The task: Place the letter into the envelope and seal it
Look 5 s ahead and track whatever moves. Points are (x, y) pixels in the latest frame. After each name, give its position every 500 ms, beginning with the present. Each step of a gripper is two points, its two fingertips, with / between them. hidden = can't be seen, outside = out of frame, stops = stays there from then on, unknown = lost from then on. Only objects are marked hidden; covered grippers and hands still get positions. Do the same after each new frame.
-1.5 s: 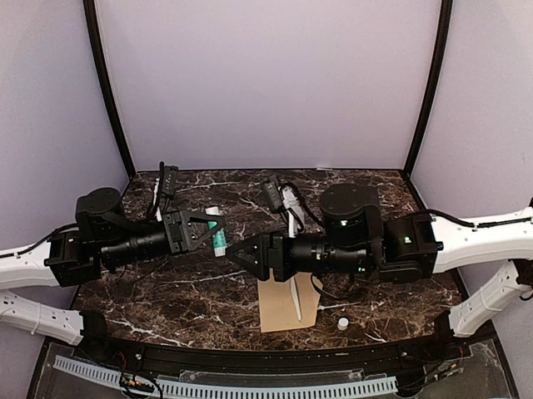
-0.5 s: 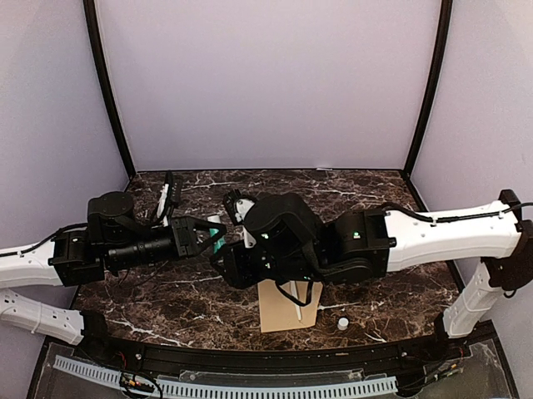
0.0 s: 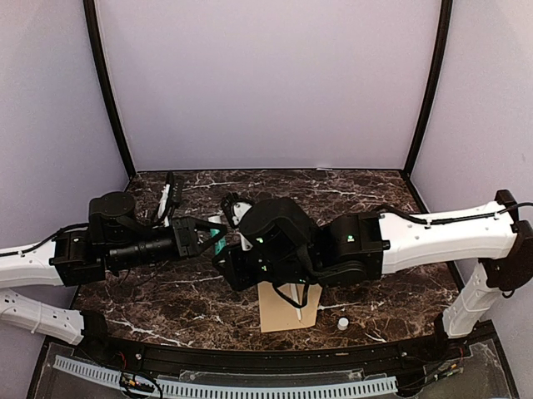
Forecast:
green and white glue stick: (218, 239) (218, 235) (217, 232) (216, 231) (216, 230) (218, 238) (221, 241) (223, 240) (224, 234) (222, 231) (211, 228)
robot's left gripper: (222, 231)/(226, 230) (225, 229)/(228, 228) (228, 219)/(226, 220) (227, 222)/(221, 225) (211, 211)/(211, 210) (221, 231)/(225, 229) (224, 234)/(228, 232) (227, 233)/(231, 231) (231, 228)/(234, 227) (230, 221)/(226, 222) (223, 222)/(219, 224)
robot's right gripper: (214, 262)/(225, 258) (218, 258)/(226, 256) (215, 255)/(218, 253) (213, 262)/(214, 259) (233, 238)/(250, 232) (213, 262)/(228, 256) (215, 257)/(229, 253) (218, 262)/(228, 258) (223, 256)/(230, 254) (214, 257)/(216, 254) (219, 254)/(224, 247)

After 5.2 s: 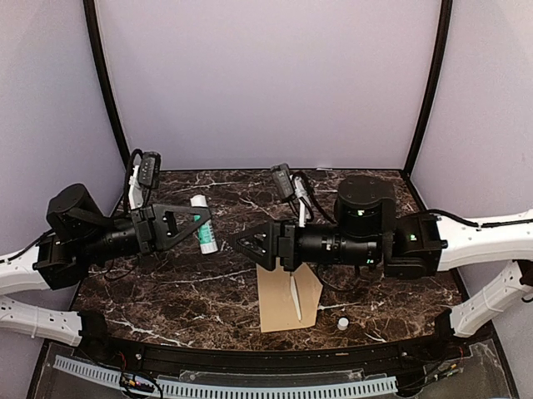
green and white glue stick: (204, 224) (211, 234) (215, 237) (216, 236) (219, 235) (220, 225) (217, 226) (212, 231) (211, 237) (214, 240) (217, 239)
robot's left gripper: (211, 212)/(210, 212) (215, 229)/(220, 227) (217, 230)/(222, 228) (219, 228)/(224, 226) (222, 227)/(226, 226) (229, 214)/(226, 214) (227, 216)/(221, 218) (206, 210)/(206, 208) (213, 230)/(217, 227) (217, 234)/(221, 231) (220, 233)/(223, 230)
robot's right gripper: (230, 241)/(246, 236) (215, 256)/(228, 252) (211, 259)/(228, 253) (211, 263)/(222, 258) (214, 261)/(222, 258) (213, 254)/(216, 252) (214, 260)/(214, 258) (234, 238)/(247, 234) (215, 257)/(225, 254) (211, 260)/(227, 255) (213, 263)/(223, 259)

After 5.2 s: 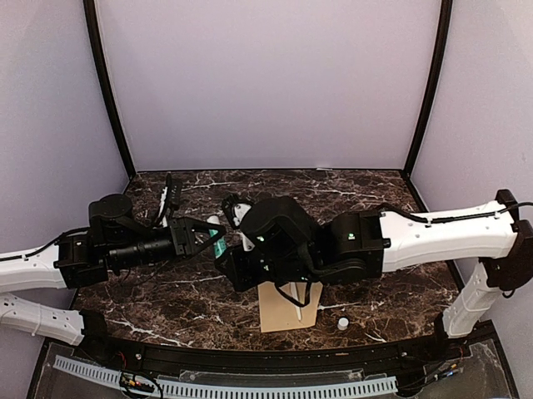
green and white glue stick: (218, 239) (221, 234) (211, 232) (206, 227) (206, 229) (207, 233) (208, 234) (214, 232) (208, 230) (195, 218) (198, 226)
robot's left gripper: (222, 233)/(225, 231) (230, 227)/(228, 227) (221, 224)/(215, 226) (209, 215)/(211, 214) (207, 227)/(211, 224) (210, 227)/(213, 224) (212, 228)/(215, 225) (217, 226)/(220, 225) (217, 223)/(211, 225) (207, 213)/(202, 215) (201, 218)/(204, 216)
robot's right gripper: (218, 263)/(225, 261) (220, 261)/(223, 260) (217, 268)/(218, 267) (218, 240)/(236, 236) (201, 263)/(227, 254) (202, 259)/(221, 254) (204, 256)/(216, 252) (208, 253)/(216, 252) (201, 258)/(203, 256) (214, 243)/(217, 238) (200, 249)/(220, 243)

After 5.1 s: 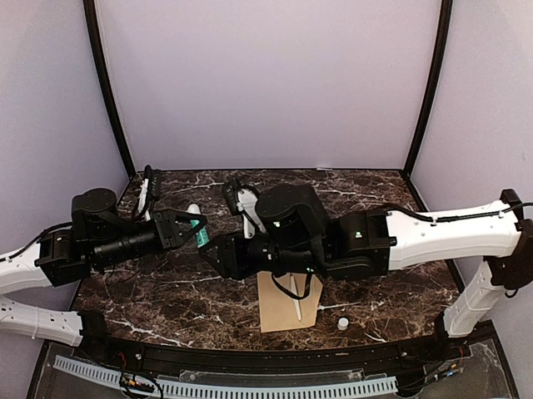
green and white glue stick: (199, 229) (201, 232) (203, 232) (205, 233) (209, 231) (196, 221) (182, 213) (185, 213) (186, 213) (186, 213) (195, 213)
robot's left gripper: (201, 222)/(205, 219) (203, 225)/(208, 223) (204, 226)/(209, 224) (208, 227)/(212, 225) (216, 221)/(215, 222) (214, 221)/(209, 224) (186, 199)/(182, 200) (191, 203)/(188, 203) (192, 203)/(189, 203) (191, 202)/(188, 201) (199, 215)/(194, 212)
robot's right gripper: (201, 252)/(220, 246) (203, 260)/(220, 254) (199, 258)/(211, 254) (202, 256)/(210, 253) (206, 253)/(210, 252) (209, 257)/(209, 255) (216, 224)/(221, 224) (193, 226)/(200, 228) (191, 223)/(195, 225) (190, 223)/(192, 223) (198, 223)/(201, 224)

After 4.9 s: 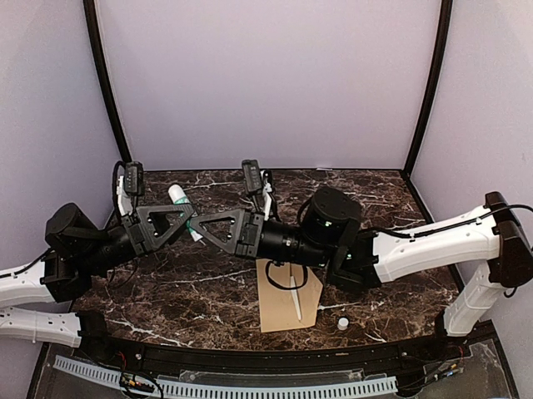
green and white glue stick: (187, 214) (220, 212) (238, 231) (245, 249) (243, 258) (242, 264) (242, 262) (235, 240) (230, 222) stops
robot's left gripper: (198, 209)/(192, 207) (203, 219)/(200, 215) (228, 244)/(222, 236) (238, 258)/(232, 248) (241, 257)/(237, 251) (243, 258)/(242, 256) (243, 257)/(243, 255) (232, 225)/(230, 222) (229, 217)/(227, 214) stops
robot's right gripper: (192, 223)/(194, 224) (226, 222)/(229, 222) (249, 239)/(252, 237) (253, 259)/(256, 256) (252, 269)/(254, 266) (250, 271)/(253, 267) (251, 267)/(254, 264) (269, 237)/(279, 235) (241, 228)/(248, 229) (234, 223)/(238, 224) (227, 224)/(231, 224)

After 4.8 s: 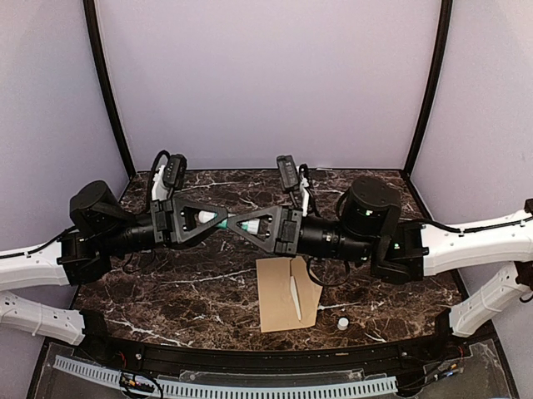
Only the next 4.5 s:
green and white glue stick: (229, 221) (228, 220) (270, 216) (314, 241) (329, 259) (324, 270) (318, 283) (313, 292) (308, 296) (303, 297)
robot's left gripper: (229, 216)/(227, 213) (229, 215)/(226, 213) (225, 227)/(222, 219) (249, 228)/(267, 224) (266, 242)/(280, 246) (267, 264)/(274, 269) (274, 275)/(279, 278) (277, 284)/(279, 286) stops
robot's right gripper: (228, 224)/(231, 225) (228, 222)/(230, 223) (257, 216)/(261, 218) (310, 245)/(317, 244) (328, 255)/(334, 254) (324, 267)/(330, 266) (316, 283)/(322, 282) (308, 292)/(315, 291) (303, 296)/(310, 295) (296, 296)/(303, 296)

